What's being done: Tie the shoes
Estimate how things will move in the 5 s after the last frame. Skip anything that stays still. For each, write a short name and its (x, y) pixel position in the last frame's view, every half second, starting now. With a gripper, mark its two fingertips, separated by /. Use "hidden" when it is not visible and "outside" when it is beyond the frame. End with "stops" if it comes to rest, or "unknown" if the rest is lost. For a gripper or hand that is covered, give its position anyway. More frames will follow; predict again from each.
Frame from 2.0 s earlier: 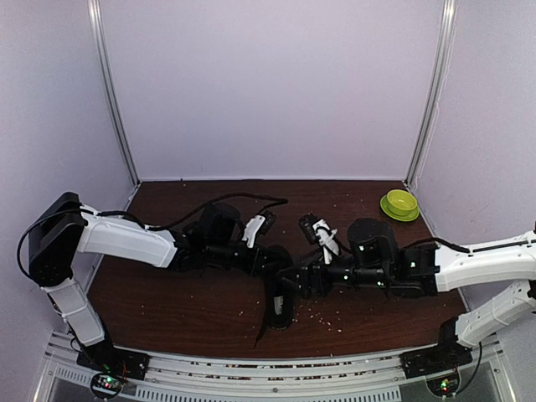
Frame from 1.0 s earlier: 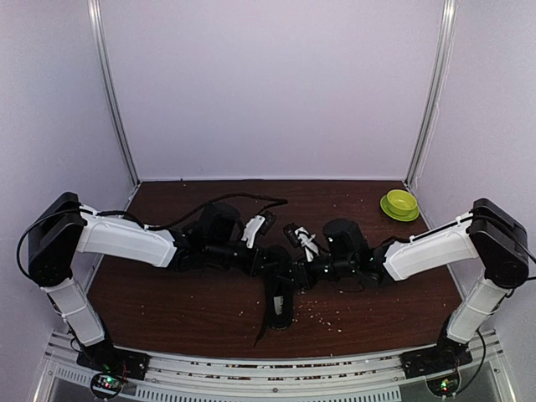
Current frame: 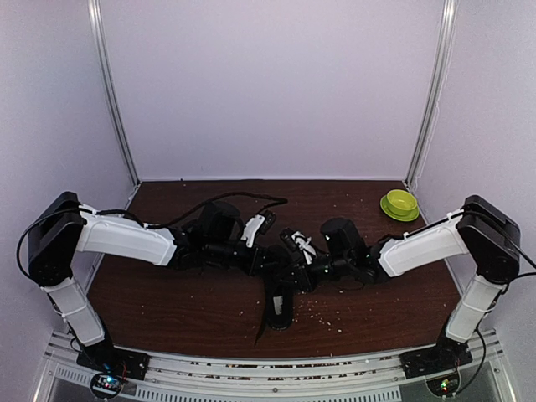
robot's left gripper: (280, 263)/(280, 263) (280, 263)/(280, 263) (272, 262)/(277, 264) (265, 263)/(266, 263) (262, 269)/(264, 270) (266, 273)/(267, 274) (276, 266)/(277, 266) (279, 274)/(281, 275) (282, 278)/(283, 279) (283, 277)/(283, 277) (279, 274)/(279, 274)
robot's right gripper: (276, 280)/(279, 277) (276, 275)/(277, 274) (277, 267)/(277, 267) (278, 270)/(278, 270) (279, 269)/(279, 269) (279, 269)/(279, 269) (280, 271)/(280, 271) (281, 270)/(281, 270) (281, 270)/(281, 270) (283, 270)/(283, 270) (286, 274)/(291, 272)

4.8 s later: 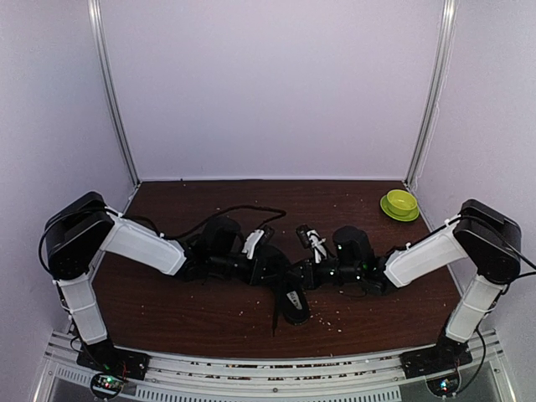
robot's left gripper: (280, 275)/(280, 275) (278, 274)/(278, 274) (276, 272)/(276, 272) (275, 274)/(275, 274) (275, 274)/(275, 274) (274, 269)/(274, 269) (262, 269)/(262, 269) (248, 273)/(248, 273) (241, 269)/(241, 269) (245, 251)/(245, 251) (243, 268)/(250, 272)
robot's right gripper: (285, 271)/(285, 271) (292, 272)/(300, 269) (280, 280)/(290, 276) (273, 277)/(284, 275) (275, 275)/(276, 275) (285, 282)/(285, 282) stops

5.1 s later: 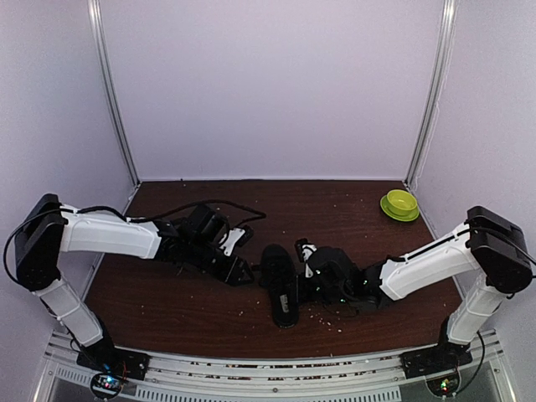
robot's left gripper: (244, 276)/(253, 279) (259, 275)/(268, 275) (258, 269)/(258, 269) (234, 268)/(234, 268) (230, 262)/(230, 262) (227, 282)/(227, 282) (234, 293)/(234, 293) (235, 291)/(235, 291) (235, 291)/(235, 291) (242, 294)/(242, 294) (256, 294)/(256, 294)
robot's right gripper: (285, 284)/(285, 284) (284, 284)/(284, 284) (283, 284)/(283, 284) (283, 283)/(283, 283) (284, 284)/(284, 284) (273, 261)/(292, 256) (246, 265)/(262, 256) (247, 268)/(258, 262) (251, 262)/(263, 258) (256, 252)/(256, 252) (256, 242)/(256, 242)

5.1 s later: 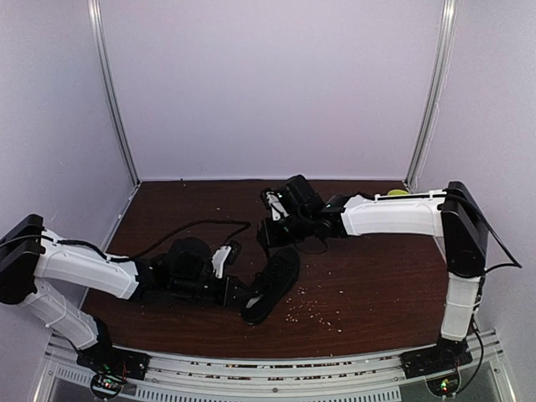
robot's left gripper: (252, 293)/(252, 293) (234, 270)/(234, 270) (244, 223)/(244, 223) (261, 226)/(261, 226) (266, 228)/(266, 228) (268, 231)/(268, 231) (269, 233)/(269, 233) (256, 272)/(262, 279) (258, 286)/(259, 287) (250, 285)/(250, 285) (234, 271)/(234, 271)
robot's right gripper: (259, 238)/(259, 238) (303, 242)/(303, 242) (298, 247)/(298, 247) (198, 290)/(219, 271) (279, 242)/(303, 236) (271, 239)/(283, 233) (271, 234)/(272, 234) (289, 238)/(289, 238) (295, 235)/(295, 235) (330, 237)/(330, 237) (372, 245)/(372, 245)

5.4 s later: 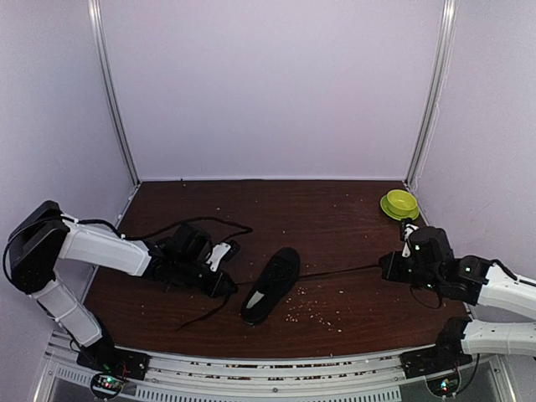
robot's left gripper: (237, 290)/(237, 290) (250, 315)/(250, 315) (260, 283)/(260, 283) (263, 285)/(263, 285) (263, 283)/(263, 283) (266, 283)/(266, 283) (267, 280)/(267, 280) (268, 280)/(268, 280) (268, 280)/(268, 280) (220, 275)/(238, 281) (196, 291)/(210, 296)
robot's right gripper: (381, 260)/(381, 260) (384, 272)/(384, 272) (379, 268)/(379, 268) (372, 254)/(372, 254) (282, 195)/(282, 195) (261, 201)/(282, 202) (292, 271)/(309, 271) (265, 276)/(274, 276) (266, 277)/(266, 277) stops

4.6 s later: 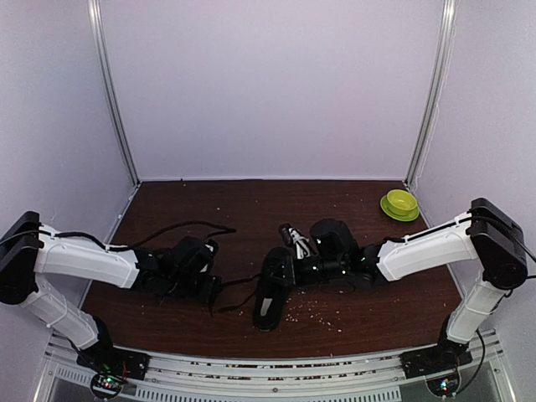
robot's left gripper: (203, 282)/(221, 288) (199, 290)/(211, 295) (211, 285)/(211, 285) (233, 288)/(233, 288) (276, 305)/(288, 310) (239, 273)/(248, 278) (255, 271)/(266, 280) (262, 268)/(275, 279) (270, 271)/(271, 272) stops
robot's right gripper: (266, 276)/(266, 276) (265, 277)/(265, 277) (265, 277)/(265, 277) (260, 268)/(260, 268) (257, 265)/(257, 265) (259, 266)/(259, 266) (261, 267)/(261, 267) (261, 266)/(261, 266) (263, 263)/(263, 263) (282, 275)/(292, 274) (267, 302)/(274, 300)

